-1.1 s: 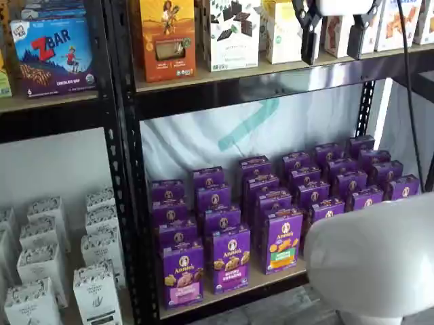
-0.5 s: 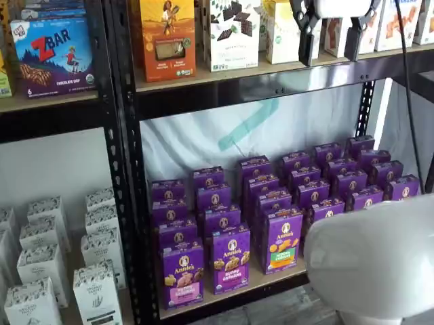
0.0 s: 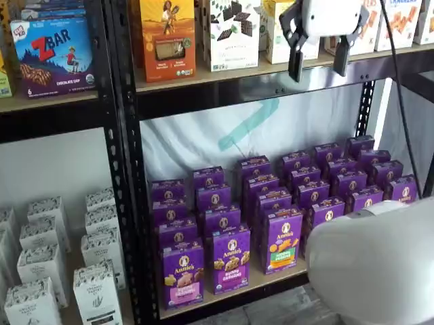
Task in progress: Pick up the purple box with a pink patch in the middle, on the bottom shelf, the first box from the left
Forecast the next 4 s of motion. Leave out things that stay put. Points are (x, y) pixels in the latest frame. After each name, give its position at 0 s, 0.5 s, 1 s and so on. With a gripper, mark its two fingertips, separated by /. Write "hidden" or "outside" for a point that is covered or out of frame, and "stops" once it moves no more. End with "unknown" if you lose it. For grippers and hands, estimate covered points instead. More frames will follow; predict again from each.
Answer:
white gripper with black fingers: (296, 82)/(342, 76) (284, 119)/(326, 114) (271, 156)/(311, 151) (259, 194)/(295, 189) (245, 217)/(281, 212) (228, 233)/(262, 228) (212, 248)/(246, 242) (202, 260)/(235, 253) (197, 261)/(229, 255)

